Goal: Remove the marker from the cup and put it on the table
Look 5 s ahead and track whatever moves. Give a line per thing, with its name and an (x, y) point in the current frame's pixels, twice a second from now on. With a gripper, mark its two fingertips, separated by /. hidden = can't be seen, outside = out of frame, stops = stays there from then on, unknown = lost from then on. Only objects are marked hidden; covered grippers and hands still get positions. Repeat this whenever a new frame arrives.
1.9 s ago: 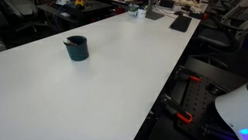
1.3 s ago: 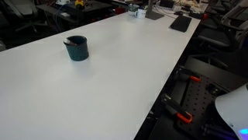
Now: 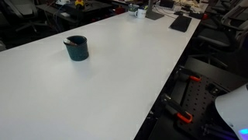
gripper: outside outside outside outside outside outside (65, 3)/(76, 6) (63, 11)/(75, 13) (64, 13)/(76, 16) (64, 25)/(72, 28) (59, 30)/(66, 34)

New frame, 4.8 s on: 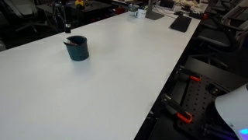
white marker with orange cap: (75, 46) (75, 46) (75, 46) (75, 46) (76, 46) (76, 46) (76, 44) (75, 37) (78, 24) (87, 19) (93, 27)
gripper: (60, 29)/(68, 33) (58, 32)/(65, 35) (62, 37)/(67, 39) (63, 38)/(68, 40) (64, 40)/(68, 42) (65, 41)/(67, 42) (65, 40)/(67, 41) (63, 28)/(64, 28) (70, 11)/(71, 12) (84, 7)/(84, 7) (91, 17)/(92, 17)

